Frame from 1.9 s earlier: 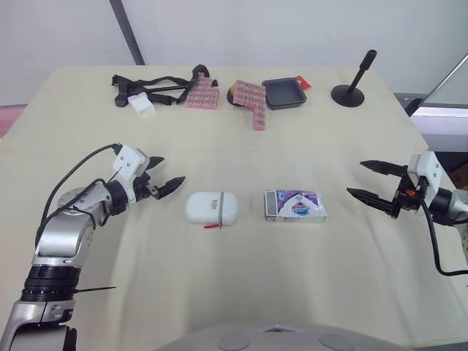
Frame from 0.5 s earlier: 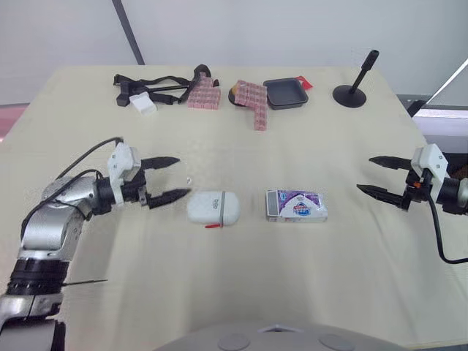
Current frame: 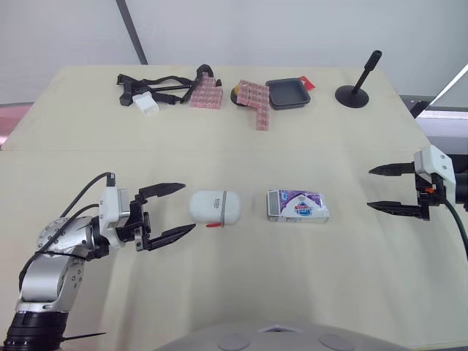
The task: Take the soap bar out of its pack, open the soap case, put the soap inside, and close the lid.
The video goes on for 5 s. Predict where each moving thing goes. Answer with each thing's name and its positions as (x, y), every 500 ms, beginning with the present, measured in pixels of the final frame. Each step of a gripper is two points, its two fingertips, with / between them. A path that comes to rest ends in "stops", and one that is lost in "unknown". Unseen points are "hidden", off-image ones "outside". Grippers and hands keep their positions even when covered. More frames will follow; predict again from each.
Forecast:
purple and white soap pack: (295, 205) (295, 205) (295, 205) (295, 205) (295, 205) (307, 206) (318, 207) (329, 208) (337, 203) (360, 200) (383, 181)
left gripper: (186, 186)/(196, 224) (196, 197)/(205, 239) (205, 208)/(214, 253) (206, 212)/(215, 257) (205, 209)/(216, 253) (206, 209)/(216, 253) (207, 209)/(217, 253) (208, 208)/(217, 253) (208, 209)/(216, 253) (208, 209)/(215, 252) (208, 205)/(216, 247)
right gripper: (369, 172)/(366, 204) (342, 179)/(344, 213) (315, 186)/(322, 222) (305, 187)/(310, 221) (307, 189)/(308, 218) (321, 190)/(322, 217) (334, 192)/(337, 217) (348, 193)/(351, 216) (357, 189)/(359, 213) (383, 187)/(383, 211) (405, 175)/(397, 195)

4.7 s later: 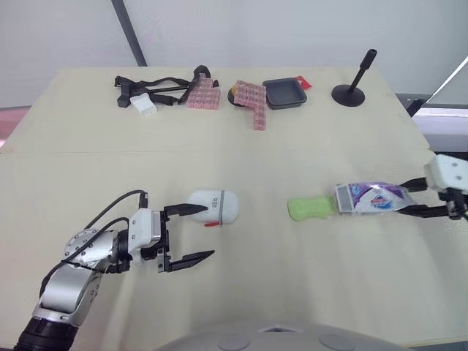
purple and white soap pack: (374, 198) (390, 169) (398, 156) (395, 163) (391, 167) (388, 170) stops
left gripper: (208, 208)/(215, 251) (208, 203)/(216, 244) (210, 199)/(218, 241) (212, 200)/(221, 241) (215, 201)/(224, 244) (216, 199)/(223, 243) (213, 194)/(217, 235) (214, 191)/(213, 231) (212, 191)/(211, 228) stops
right gripper: (399, 186)/(396, 211) (410, 168)/(398, 184) (413, 161)/(395, 171) (408, 165)/(389, 176) (405, 165)/(384, 177) (384, 157)/(360, 173) (345, 169)/(332, 200) (333, 206)/(333, 247) (337, 210)/(337, 250) (340, 213)/(340, 253) (341, 216)/(341, 255)

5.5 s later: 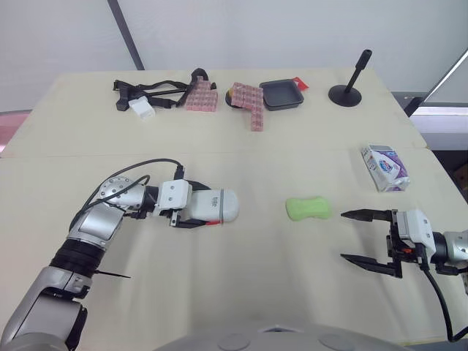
white soap case body: (206, 205) (223, 200) (240, 194) (252, 188) (256, 186) (255, 183) (257, 183) (258, 184) (258, 186) (259, 190) (259, 191)
white soap case lid: (231, 205) (250, 200) (268, 194) (282, 187) (286, 185) (287, 183) (296, 186) (306, 189) (347, 190) (372, 194) (367, 191)
left gripper: (212, 190)/(208, 222) (229, 182)/(227, 217) (246, 174)/(245, 212) (258, 167)/(258, 207) (262, 165)/(262, 205) (260, 163)/(262, 203) (261, 164)/(263, 203) (261, 165)/(263, 203) (260, 167)/(263, 205) (261, 171)/(264, 209) (261, 172)/(264, 211)
right gripper: (341, 215)/(340, 254) (325, 202)/(321, 230) (309, 189)/(303, 206) (293, 183)/(285, 191) (286, 185)/(277, 189) (287, 184)/(280, 183) (297, 187)/(290, 186) (307, 190)/(301, 190) (345, 191)/(340, 191) (367, 197)/(362, 196) (361, 194)/(356, 191)

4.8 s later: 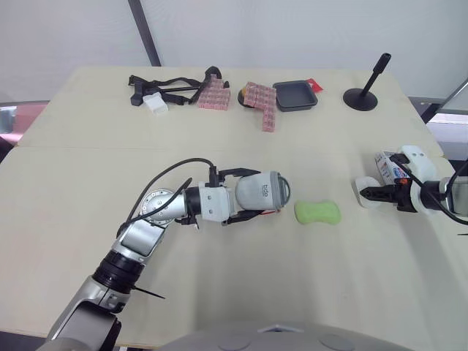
white soap case body: (259, 191) (258, 192) (256, 194) (248, 199) (243, 202) (241, 203) (240, 203) (240, 204) (233, 203) (226, 202) (220, 200)
white soap case lid: (369, 192) (364, 189) (363, 189) (358, 187) stops
grey slotted soap tray: (266, 191) (266, 192) (263, 194) (255, 199) (250, 203) (248, 204) (247, 205) (252, 208) (254, 208) stops
left gripper: (261, 172)/(264, 211) (261, 173)/(263, 212) (259, 175)/(261, 213) (252, 180)/(252, 217) (247, 184)/(246, 220) (245, 186)/(243, 220) (244, 187)/(241, 220) (243, 188)/(239, 220) (235, 187)/(231, 218) (230, 184)/(226, 216) (226, 180)/(222, 215)
right gripper: (364, 195)/(359, 192) (357, 191)/(352, 190) (338, 176)/(330, 192) (323, 191)/(315, 227) (322, 212)/(315, 253) (325, 218)/(317, 259) (327, 223)/(318, 264) (326, 221)/(318, 261) (325, 220)/(316, 259) stops

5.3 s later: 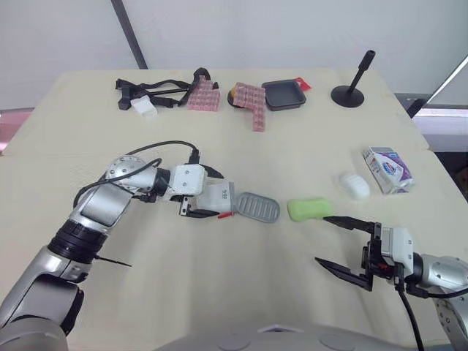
green soap bar: (310, 209) (310, 209) (310, 209) (310, 209) (310, 209) (310, 209) (292, 200) (274, 191) (259, 197) (260, 203) (258, 205)
left gripper: (224, 178)/(220, 214) (210, 192)/(214, 230) (201, 216)/(209, 258) (206, 235)/(209, 282) (208, 236)/(212, 283) (211, 230)/(216, 276) (208, 222)/(214, 267) (205, 215)/(213, 257) (204, 208)/(215, 247) (206, 206)/(218, 244) (207, 206)/(219, 245)
right gripper: (322, 218)/(314, 257) (322, 202)/(318, 244) (316, 188)/(316, 228) (307, 190)/(309, 225) (302, 192)/(305, 226) (298, 196)/(301, 230) (283, 188)/(283, 215) (269, 181)/(265, 201) (257, 186)/(251, 206) (257, 190)/(251, 213) (258, 188)/(249, 217)

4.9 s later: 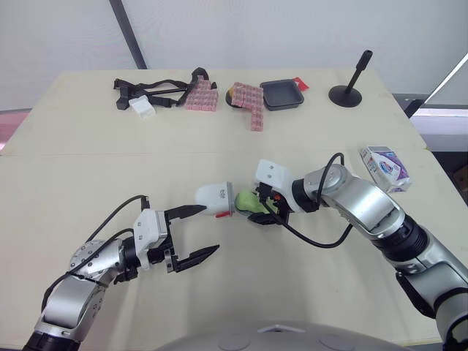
left gripper: (207, 207)/(219, 246) (208, 202)/(219, 240) (210, 195)/(217, 232) (212, 187)/(213, 222) (214, 181)/(211, 214) (217, 182)/(215, 215) (218, 182)/(218, 214) (217, 183)/(217, 214) (216, 185)/(214, 217) stops
right gripper: (255, 189)/(247, 218) (268, 183)/(258, 213) (281, 188)/(269, 219) (294, 201)/(281, 234) (304, 212)/(291, 245) (303, 211)/(290, 244) (303, 212)/(291, 245) (300, 199)/(287, 231) (283, 181)/(271, 212) (263, 188)/(253, 218) (260, 192)/(251, 222)

